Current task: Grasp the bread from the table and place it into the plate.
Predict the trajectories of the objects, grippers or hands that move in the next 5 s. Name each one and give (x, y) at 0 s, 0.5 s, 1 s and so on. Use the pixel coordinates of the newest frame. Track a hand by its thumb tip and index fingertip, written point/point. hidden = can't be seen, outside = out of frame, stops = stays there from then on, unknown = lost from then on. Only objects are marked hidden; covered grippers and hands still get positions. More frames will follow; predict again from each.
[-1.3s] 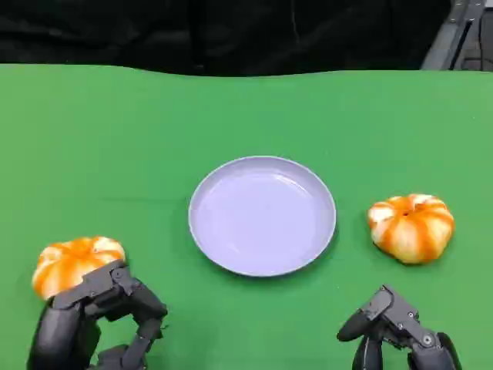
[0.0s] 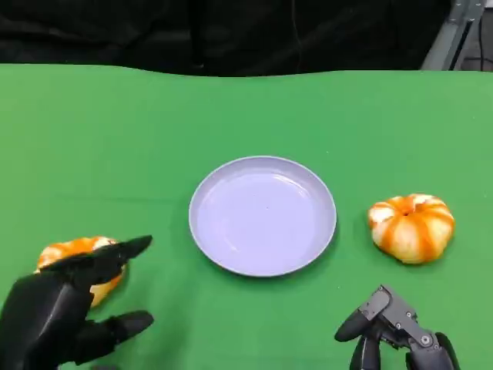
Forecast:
orange-striped round bread: (79, 272) (78, 270) (77, 269) (99, 246) (165, 211) (229, 186) (250, 205) (252, 231) (253, 237) stops
left robot hand: (151, 318)/(151, 238) (130, 304)/(127, 241) (110, 291)/(103, 243) (124, 261)/(128, 225) (185, 222)/(203, 194) (248, 197)/(270, 170) (270, 211)/(290, 160) (265, 236)/(280, 160) (246, 253)/(253, 160) (193, 265)/(205, 217) (143, 276)/(172, 279)
right robot hand: (373, 328)/(337, 338) (372, 328)/(336, 338) (372, 328)/(335, 338) (372, 328)/(335, 337) (369, 333)/(332, 342) (366, 334)/(330, 343) (364, 332)/(329, 342) (362, 331)/(328, 341) (361, 330)/(327, 340) (359, 335)/(325, 345) (364, 333)/(329, 342)

